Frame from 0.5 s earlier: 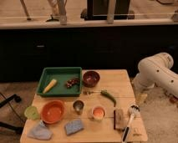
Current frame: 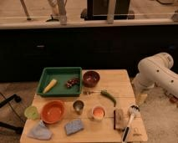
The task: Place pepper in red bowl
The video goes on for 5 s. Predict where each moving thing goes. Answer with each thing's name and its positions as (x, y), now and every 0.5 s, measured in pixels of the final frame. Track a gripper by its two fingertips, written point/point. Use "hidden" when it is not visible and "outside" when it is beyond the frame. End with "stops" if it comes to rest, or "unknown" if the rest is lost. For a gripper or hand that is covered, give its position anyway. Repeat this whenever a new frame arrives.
robot's right gripper: (137, 104)/(132, 84) (137, 104)/(132, 84) (137, 104)/(132, 84) (136, 106)/(129, 86) (133, 107)/(125, 87) (129, 107)/(120, 88) (125, 107)/(116, 89) (122, 109)/(112, 90) (118, 109)/(108, 92) (118, 108)/(108, 91) (120, 106)/(116, 89)

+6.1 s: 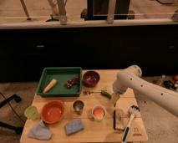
green chili pepper: (109, 97) (109, 97) (109, 97) (109, 97) (109, 97) (109, 97) (109, 97) (109, 97) (106, 96) (104, 95) (101, 95)
robot's right gripper: (111, 102)/(112, 86) (107, 102)/(110, 86) (106, 102)/(110, 87) (107, 102)/(111, 88) (106, 103)/(111, 89) (107, 103)/(111, 90) (107, 104)/(111, 90) (107, 104)/(112, 91) (107, 104)/(112, 93) (108, 105)/(113, 92) (109, 104)/(112, 95)

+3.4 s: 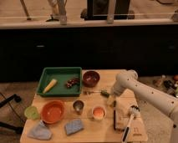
green chili pepper: (109, 97) (107, 96) (104, 96) (102, 95) (99, 94) (97, 94) (94, 93) (92, 92) (90, 92) (87, 91) (85, 90)
robot's right gripper: (107, 104)/(112, 91) (107, 104)/(112, 92) (107, 105)/(112, 92) (109, 104)/(112, 95) (110, 102)/(111, 97) (110, 99)/(111, 97) (108, 97)/(108, 95) (103, 95)/(103, 93) (99, 93)/(100, 91) (93, 92)/(93, 90) (87, 91)/(87, 90)

